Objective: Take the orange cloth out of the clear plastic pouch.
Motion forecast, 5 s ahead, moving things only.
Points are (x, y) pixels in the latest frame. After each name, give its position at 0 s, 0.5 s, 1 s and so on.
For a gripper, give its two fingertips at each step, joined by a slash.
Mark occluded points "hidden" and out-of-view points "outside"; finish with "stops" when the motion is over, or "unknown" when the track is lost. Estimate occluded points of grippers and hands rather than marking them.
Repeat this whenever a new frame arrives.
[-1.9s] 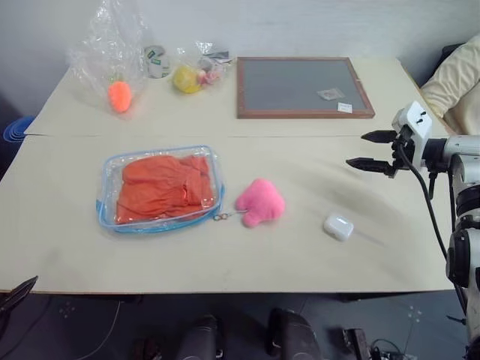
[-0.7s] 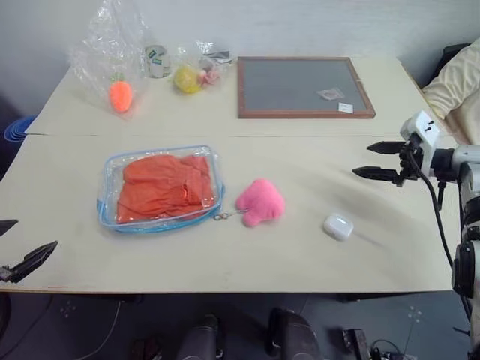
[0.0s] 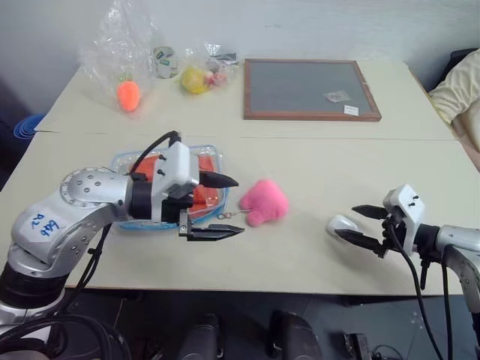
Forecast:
white earbud case: (341, 227) (343, 227) (413, 206) (436, 204) hidden hidden hidden hidden hidden hidden hidden
pink plush keychain: (263, 202) (263, 202) (263, 202) (263, 202) (263, 202) (263, 202) (263, 202) (284, 209) (355, 235) (360, 239) (361, 239)
clear plastic pouch with blue trim: (167, 187) (167, 187) (167, 187) (167, 187) (167, 187) (167, 187) (167, 187) (201, 184) (278, 192) stops
orange cloth: (170, 186) (170, 186) (170, 186) (170, 186) (170, 186) (170, 186) (170, 186) (203, 183) (276, 192) stops
left gripper: (239, 184)/(245, 229) (251, 181)/(255, 226) (263, 179)/(266, 226) (265, 175)/(269, 220) (196, 187)/(203, 228) (126, 200)/(137, 236) (124, 215)/(129, 227) (157, 213)/(159, 220) (229, 209)/(228, 216) (231, 205)/(233, 217) (211, 189)/(223, 215)
right gripper: (351, 209)/(334, 230) (341, 218)/(329, 236) (409, 200)/(397, 209) (429, 196)/(418, 203) (354, 180)/(351, 204) (279, 163)/(283, 205) (280, 162)/(285, 205) (300, 168)/(303, 209) (337, 182)/(338, 222) (351, 186)/(344, 222) (375, 203)/(366, 234)

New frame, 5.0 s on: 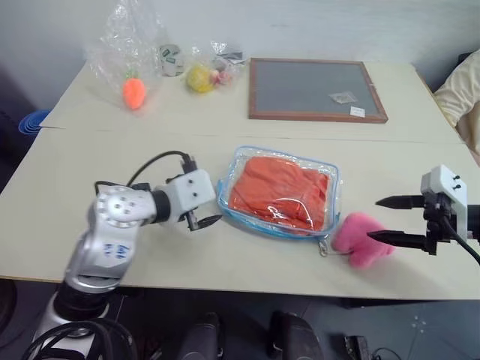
pink plush keychain: (361, 239) (358, 237) (341, 228) (290, 238) (270, 245) (272, 246) (271, 248) (263, 244) (195, 217) (167, 206) (168, 206)
left gripper: (211, 189)/(223, 215) (192, 211)/(195, 253) (193, 200)/(196, 242) (198, 190)/(201, 232) (211, 199)/(213, 240) (247, 200)/(243, 240) (268, 230)/(257, 262) (250, 233)/(251, 241) (178, 212)/(179, 218) (149, 201)/(154, 211) (161, 190)/(172, 214)
right gripper: (375, 203)/(366, 234) (381, 220)/(372, 245) (359, 216)/(353, 231) (306, 222)/(303, 236) (275, 229)/(277, 252) (302, 200)/(309, 244) (322, 209)/(324, 244) (318, 220)/(319, 224) (323, 217)/(325, 222) (324, 214)/(325, 225) (330, 199)/(329, 231)

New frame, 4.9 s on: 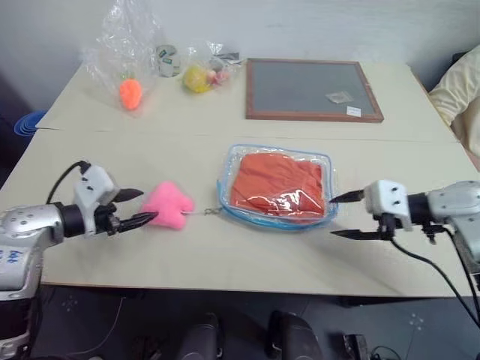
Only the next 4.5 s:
pink plush keychain: (167, 205) (170, 206) (173, 206) (183, 206) (188, 206) (191, 206) (194, 207) (196, 207) (209, 206) (217, 205)
clear plastic pouch with blue trim: (278, 187) (281, 187) (284, 187) (291, 185) (294, 185) (294, 183) (294, 181) (293, 181) (293, 180) (288, 178)
orange cloth: (278, 186) (281, 187) (283, 187) (289, 185) (292, 184) (293, 183) (292, 181) (291, 180) (295, 182) (329, 195)
left gripper: (145, 193)/(159, 213) (224, 179)/(224, 219) (247, 187)/(242, 221) (256, 186)/(255, 199) (262, 187)/(261, 191) (265, 187)/(264, 191) (268, 183)/(268, 187) (269, 180)/(269, 183) (273, 165)/(273, 169) (264, 162)/(265, 166)
right gripper: (329, 201)/(329, 232) (335, 192)/(329, 229) (334, 205)/(327, 241) (326, 212)/(321, 239) (304, 208)/(300, 220) (292, 199)/(281, 212) (285, 183)/(275, 207) (278, 182)/(275, 198) (280, 191)/(279, 198) (328, 187)/(325, 193)

